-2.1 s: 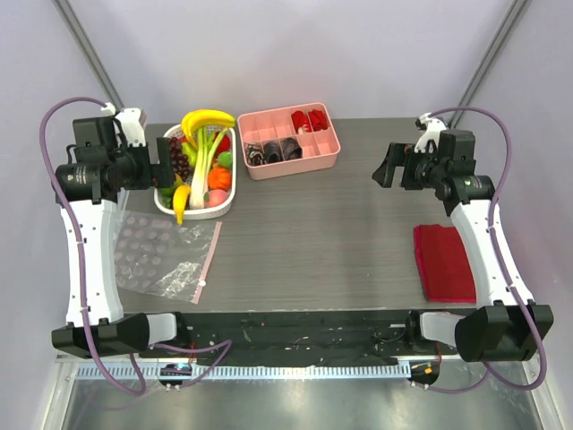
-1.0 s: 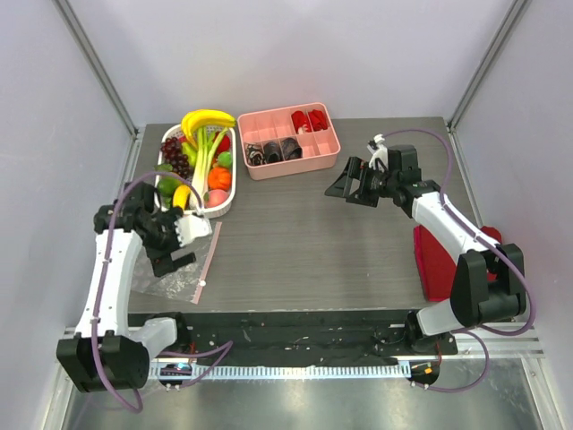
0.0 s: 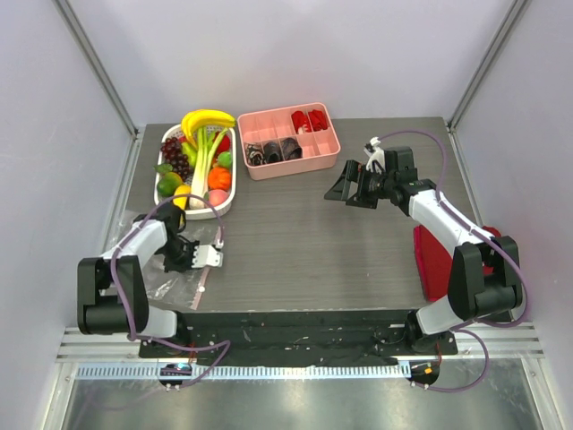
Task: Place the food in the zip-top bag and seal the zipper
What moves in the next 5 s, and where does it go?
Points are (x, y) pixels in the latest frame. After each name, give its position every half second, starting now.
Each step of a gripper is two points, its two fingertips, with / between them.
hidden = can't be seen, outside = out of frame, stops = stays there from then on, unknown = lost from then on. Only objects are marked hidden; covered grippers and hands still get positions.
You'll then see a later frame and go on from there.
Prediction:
clear zip-top bag with pink zipper: (162, 260) (164, 261) (165, 260) (167, 253) (214, 252) (270, 242) (280, 245) (295, 234) (314, 211) (323, 204) (326, 203)
robot's left gripper: (184, 271)/(184, 273) (197, 274)/(197, 275) (201, 254)/(196, 283) (198, 265)/(198, 265) (251, 240)/(251, 240) (297, 223)/(297, 224) (312, 233)/(312, 233) (310, 221)/(312, 235) (303, 214)/(314, 239) (330, 203)/(349, 222) (335, 217)/(345, 227)
robot's right gripper: (326, 197)/(346, 203) (327, 201)/(348, 205) (327, 202)/(348, 206) (328, 203)/(349, 207) (348, 191)/(369, 194) (328, 191)/(341, 190) (309, 204)/(321, 209) (315, 206)/(315, 207) (337, 183)/(337, 183) (357, 187)/(357, 187) (359, 186)/(359, 186)

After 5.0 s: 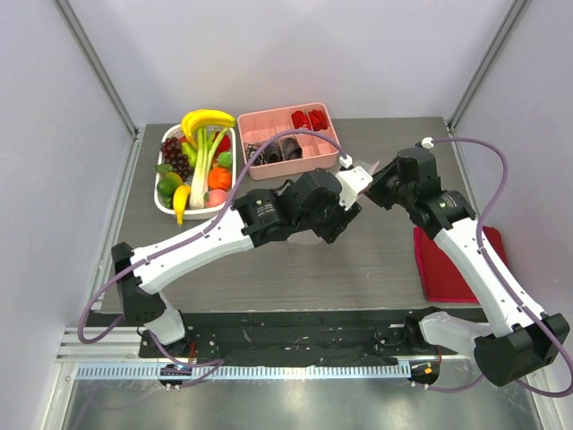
clear zip-top bag with pink zipper: (326, 203) (329, 201) (330, 197) (328, 197) (326, 200) (323, 199) (317, 203) (313, 213) (312, 213) (316, 210) (315, 210)
robot's left gripper: (334, 215)/(346, 227) (336, 228)/(336, 229) (326, 240)/(327, 242) (310, 198)/(333, 217) (331, 201)/(348, 212) (335, 203)/(335, 203) (333, 206)/(333, 206) (325, 198)/(325, 198) (326, 211)/(342, 218) (328, 214)/(334, 217) (330, 216)/(337, 219)
robot's right gripper: (359, 186)/(359, 186) (359, 186)/(359, 186) (358, 179)/(359, 179) (350, 176)/(350, 176) (346, 177)/(347, 177) (345, 180)/(345, 180) (342, 180)/(343, 181) (336, 188)/(339, 190) (337, 189)/(337, 189) stops

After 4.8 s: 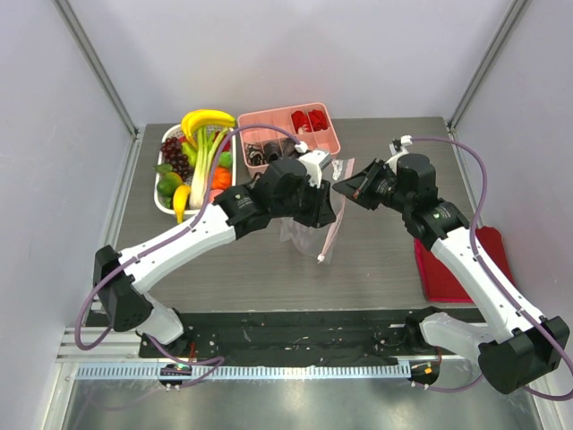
robot's left gripper: (328, 214)/(335, 217) (329, 216)/(337, 219) (317, 213)/(332, 220) (325, 225)/(338, 232) (324, 227)/(333, 232) (325, 225)/(336, 230) (324, 226)/(336, 232) (322, 228)/(339, 236) (320, 230)/(335, 236) (320, 229)/(332, 234) (322, 225)/(332, 229)

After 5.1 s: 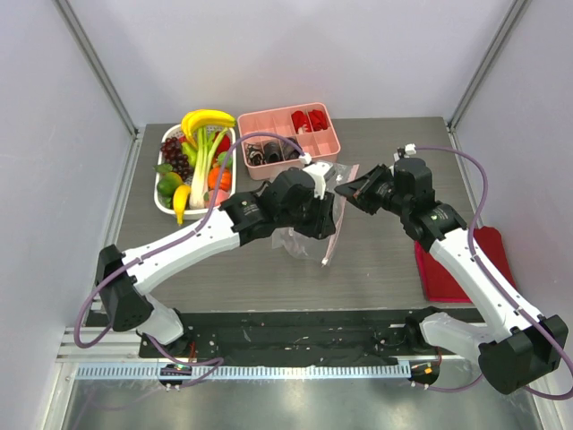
clear zip-top bag with pink zipper: (314, 211) (315, 210) (316, 202) (318, 198) (319, 195) (334, 194) (346, 204) (349, 215) (350, 222) (345, 224) (345, 214)
robot's left gripper: (325, 225)/(335, 229) (330, 222)/(333, 223) (327, 208)/(327, 208) (330, 203)/(330, 203) (316, 193)/(316, 193) (300, 185)/(300, 185) (308, 201)/(308, 201) (301, 208)/(314, 209) (321, 198)/(325, 200) (289, 210)/(291, 210) (247, 178)/(270, 179)
robot's right gripper: (338, 190)/(338, 190) (339, 191)/(339, 191) (332, 186)/(348, 195) (330, 188)/(334, 190) (332, 193)/(333, 194) (353, 190)/(354, 190) (364, 204)/(364, 204) (349, 217)/(349, 217) (342, 218)/(342, 218) (353, 215)/(353, 215) (346, 209)/(346, 209)

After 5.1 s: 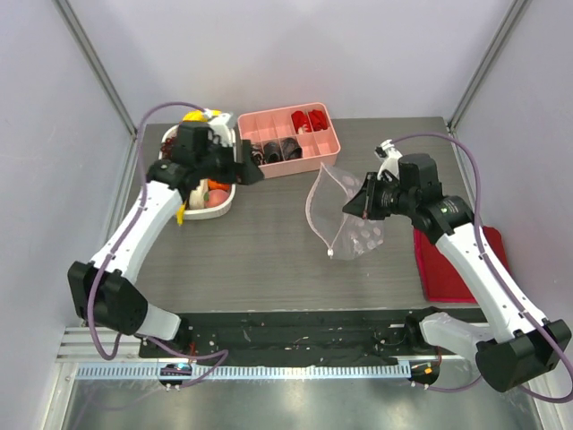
clear zip-top bag with pink zipper: (345, 213) (345, 211) (345, 211) (345, 211) (345, 211) (345, 211) (345, 211) (345, 211) (334, 206) (318, 188) (317, 188)
celery bunch: (202, 166) (202, 166) (202, 166) (202, 166) (202, 165) (201, 164) (201, 166) (200, 161) (209, 135) (287, 86) (306, 99)
single yellow banana: (181, 202) (181, 202) (181, 202) (181, 202) (178, 203) (176, 206) (175, 216) (207, 238) (217, 271) stops
yellow banana bunch: (203, 123) (203, 123) (203, 123) (203, 123) (203, 123) (204, 123) (206, 124) (210, 129) (211, 132) hidden hidden
robot's left gripper: (240, 174)/(264, 176) (186, 165)/(208, 166) (192, 166)/(210, 166) (198, 171)/(206, 171) (198, 169)/(203, 169) (194, 160)/(200, 160) (197, 169)/(202, 169) (195, 166)/(200, 166) (203, 146)/(208, 145) (284, 99)/(291, 100) (314, 123)/(321, 124)
robot's right gripper: (346, 209)/(346, 209) (343, 205)/(344, 205) (343, 205)/(343, 205) (343, 206)/(343, 206) (342, 206)/(343, 206) (342, 207)/(342, 207) (342, 207)/(342, 207) (342, 206)/(342, 206) (336, 199)/(336, 199) (327, 180)/(327, 180) (325, 174)/(325, 174)

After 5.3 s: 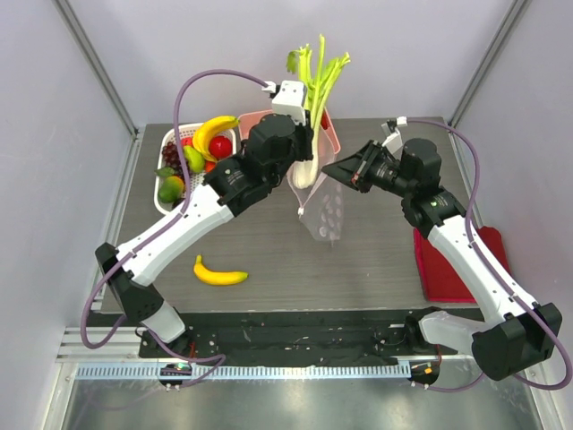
clear zip-top bag with pink zipper: (317, 189) (315, 190) (314, 191) (317, 194) (323, 202) (323, 202) (322, 200) (319, 198) (317, 198) (312, 200) (307, 201)
celery bunch: (312, 110) (318, 143) (312, 185) (315, 203) (322, 205) (322, 205) (320, 205) (316, 204) (312, 204) (308, 207) (305, 209)
single yellow banana: (218, 274) (218, 274) (218, 274) (218, 274) (218, 274) (223, 268) (250, 217) (291, 131) (305, 141) (304, 192) (303, 225)
robot's left gripper: (306, 130)/(313, 131) (308, 157)/(317, 159) (267, 147)/(293, 155) (230, 167)/(254, 183) (224, 254)/(229, 280) (224, 275)/(225, 291) (258, 222)/(262, 230) (300, 111)/(303, 115) (308, 138)/(310, 138) (296, 160)/(304, 165) (223, 150)/(244, 159)
robot's right gripper: (324, 169)/(324, 169) (323, 164)/(323, 164) (323, 160)/(323, 160) (326, 168)/(326, 168) (332, 186)/(332, 186) (331, 180)/(331, 180) (329, 183)/(329, 183) (320, 166)/(320, 166) (314, 173)/(314, 173) (312, 172)/(312, 172) (316, 177)/(316, 177)

